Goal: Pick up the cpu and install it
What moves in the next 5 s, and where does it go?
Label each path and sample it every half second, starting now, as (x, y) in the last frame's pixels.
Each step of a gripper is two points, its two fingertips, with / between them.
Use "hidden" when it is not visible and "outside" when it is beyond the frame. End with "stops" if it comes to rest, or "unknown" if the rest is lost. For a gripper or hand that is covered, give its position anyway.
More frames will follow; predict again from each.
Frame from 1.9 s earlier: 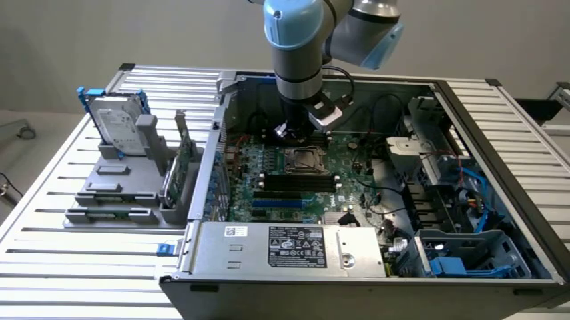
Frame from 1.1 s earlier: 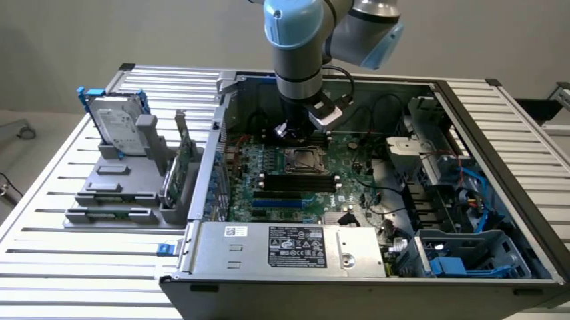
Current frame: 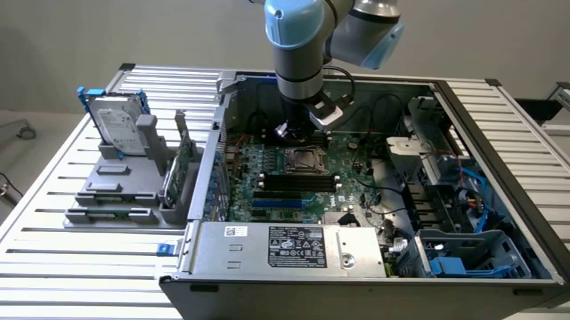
gripper: (307, 143)/(307, 143) (307, 143)/(307, 143) (307, 143)/(307, 143) (306, 142)/(307, 142) (305, 140)/(305, 140) (302, 139)/(302, 139) (298, 138)/(299, 138) (295, 138)/(296, 138) (292, 138)/(293, 138) stops

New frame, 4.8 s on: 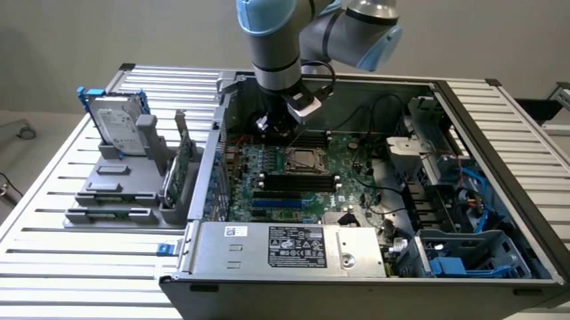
gripper: (290, 138)/(290, 138) (290, 138)/(290, 138) (290, 139)/(290, 139) (291, 139)/(291, 139) (293, 140)/(293, 140) (294, 141)/(295, 141) (296, 141)/(296, 141) (298, 142)/(298, 142) stops

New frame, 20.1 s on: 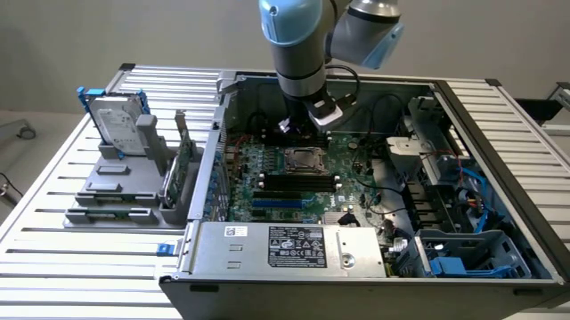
gripper: (313, 139)/(313, 139) (313, 138)/(313, 138) (312, 139)/(312, 139) (311, 139)/(311, 139) (311, 138)/(312, 138) (313, 135)/(313, 135) (314, 136)/(314, 136) (312, 140)/(312, 140) (309, 144)/(309, 143) (305, 147)/(306, 147) (301, 150)/(301, 150)

